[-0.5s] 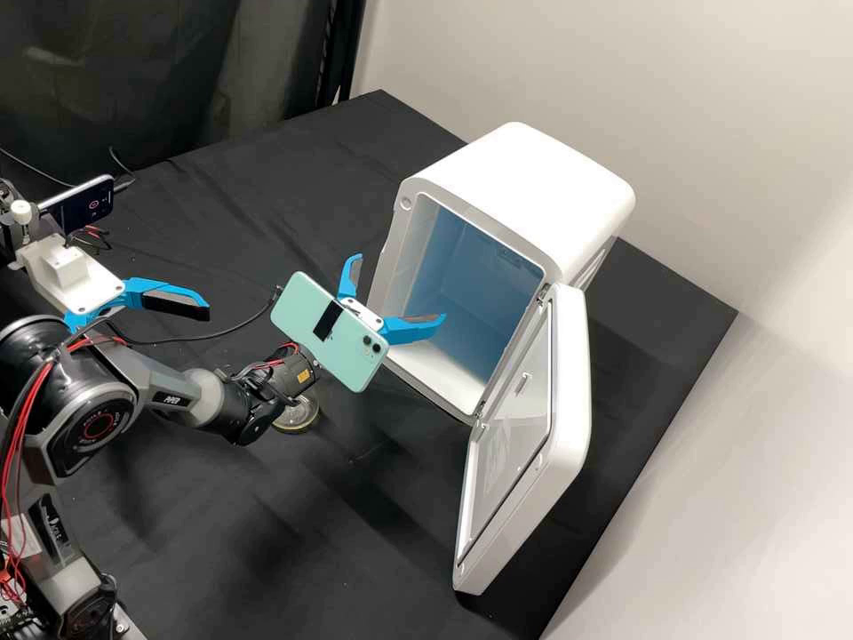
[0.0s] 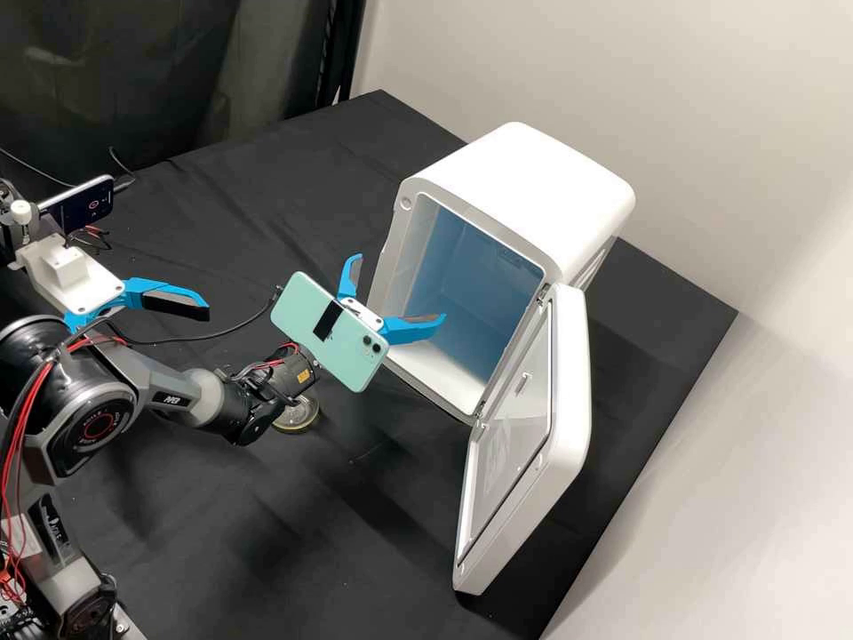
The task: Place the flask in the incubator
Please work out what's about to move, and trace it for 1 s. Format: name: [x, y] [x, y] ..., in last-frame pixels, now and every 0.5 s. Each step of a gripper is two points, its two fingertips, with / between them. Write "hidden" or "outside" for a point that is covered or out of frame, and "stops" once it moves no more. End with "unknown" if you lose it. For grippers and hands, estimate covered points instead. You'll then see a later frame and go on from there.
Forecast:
left gripper: [209, 313]/[125, 381] [200, 311]/[117, 380] [200, 292]/[117, 364]

